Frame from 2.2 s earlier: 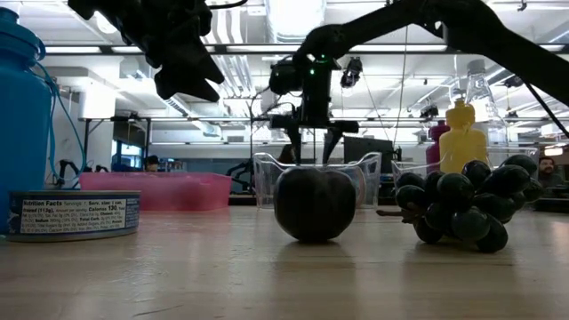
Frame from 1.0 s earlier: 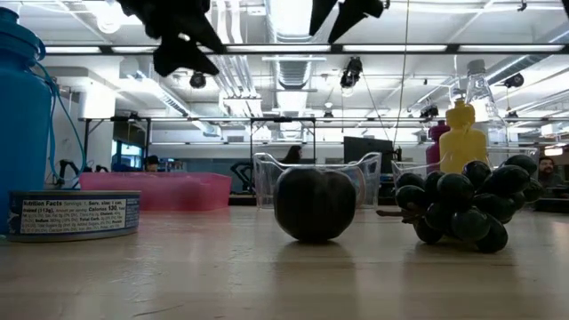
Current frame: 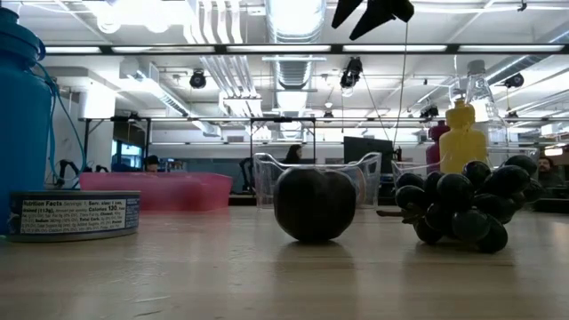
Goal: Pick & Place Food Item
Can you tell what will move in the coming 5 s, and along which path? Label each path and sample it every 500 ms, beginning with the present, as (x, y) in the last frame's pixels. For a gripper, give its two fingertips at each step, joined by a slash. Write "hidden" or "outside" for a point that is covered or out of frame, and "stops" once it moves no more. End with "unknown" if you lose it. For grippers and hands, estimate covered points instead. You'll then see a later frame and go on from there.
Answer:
blue water bottle: (9, 130) (9, 130) (12, 130) (15, 130) (18, 130) (32, 134) (64, 139) (95, 141) (135, 141) (186, 141) (237, 140)
robot's left gripper: outside outside outside outside outside outside (19, 146)/(22, 133) (35, 172)/(46, 163) (84, 183)/(98, 170) (153, 184)/(167, 172) (197, 189)/(215, 177)

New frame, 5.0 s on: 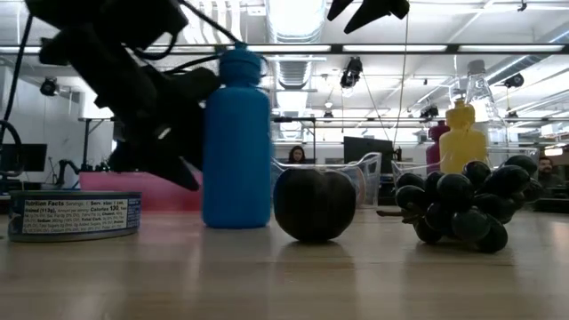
blue water bottle: (237, 140) (284, 139) (303, 138) stops
robot's left gripper: (197, 189)/(215, 177) (254, 183)/(272, 175) (228, 156)/(243, 150) (210, 87)/(219, 75) (201, 84)/(209, 71) stops
robot's right gripper: (331, 20)/(346, 31) (331, 18)/(344, 31) outside/(340, 9) outside/(316, 9) outside/(288, 16) (309, 28)/(293, 53) (303, 34)/(289, 57) (302, 27)/(288, 48) (300, 33)/(288, 48) (300, 40)/(292, 49) (299, 43)/(294, 49)

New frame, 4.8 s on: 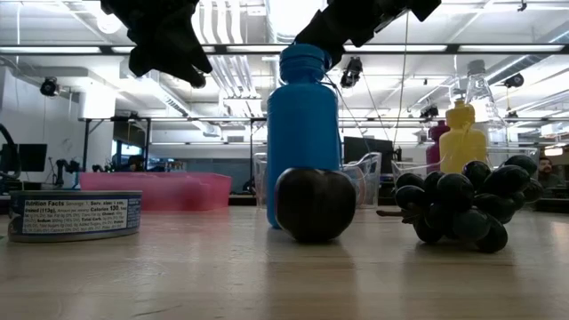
blue water bottle: (303, 138) (303, 138) (309, 137) (317, 100) (333, 81) (365, 88) (395, 109) (412, 121) (416, 132) (416, 139) (418, 148)
robot's right gripper: (299, 43)/(294, 49) (298, 43)/(294, 49) (300, 41)/(296, 47) (306, 11)/(303, 17) (336, 14)/(337, 18) (366, 37)/(369, 39) (393, 66)/(397, 67) (406, 77)/(411, 77) (405, 92)/(410, 92) (404, 96)/(408, 96) (408, 106)/(414, 107)

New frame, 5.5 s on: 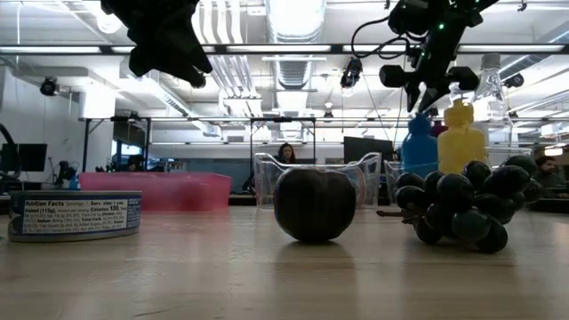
tuna can with blue label: (75, 216) (75, 216) (75, 216) (75, 216) (75, 216) (75, 216) (75, 216) (85, 216) (98, 216) (116, 215) (125, 214)
clear plastic bottle: (489, 132) (484, 133) (478, 135) stops
robot's left gripper: (202, 83)/(209, 72) (201, 83)/(210, 71) (202, 83)/(209, 71) (201, 83)/(210, 71) (201, 83)/(210, 71) (155, 116)/(157, 100) (32, 180)/(36, 163) (44, 194)/(48, 170) (65, 193)/(70, 170) (103, 189)/(111, 167) (158, 180)/(168, 161)
robot's right gripper: (409, 112)/(417, 112) (401, 100)/(415, 101) (383, 66)/(395, 70) (367, 21)/(373, 25) outside outside stops

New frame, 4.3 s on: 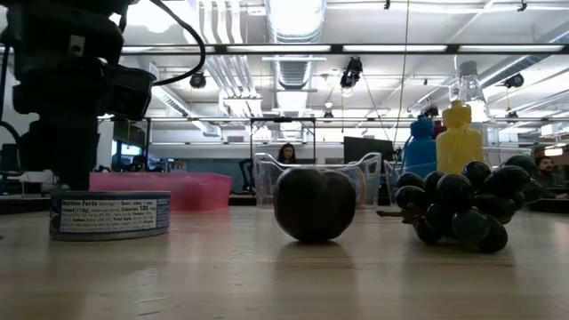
tuna can with blue label: (109, 215) (125, 214) (125, 214) (125, 214) (125, 214) (125, 214) (126, 214) (149, 214) (210, 213) (285, 212) (300, 212)
robot's left gripper: (82, 192)/(89, 170) (137, 185)/(145, 167) (186, 172)/(196, 153) (195, 164)/(204, 146) (198, 113)/(206, 94) (138, 144)/(147, 131) (58, 179)/(62, 154) (75, 213)/(78, 188) (157, 210)/(162, 187) (245, 205)/(254, 185) (282, 184)/(294, 168)

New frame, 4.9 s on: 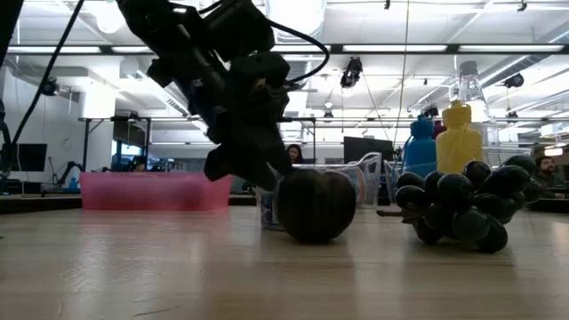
robot's left gripper: (277, 189)/(288, 173) (284, 171)/(296, 153) (257, 111)/(265, 88) (259, 98)/(266, 78) (259, 96)/(261, 93) (245, 75)/(245, 74) (220, 61)/(220, 61) stops
robot's right gripper: outside outside outside outside (357, 19)/(357, 19) (351, 83)/(351, 83) (336, 112)/(336, 112) (336, 172)/(336, 172) (331, 183)/(331, 183) (334, 189)/(334, 189) (324, 177)/(324, 177)

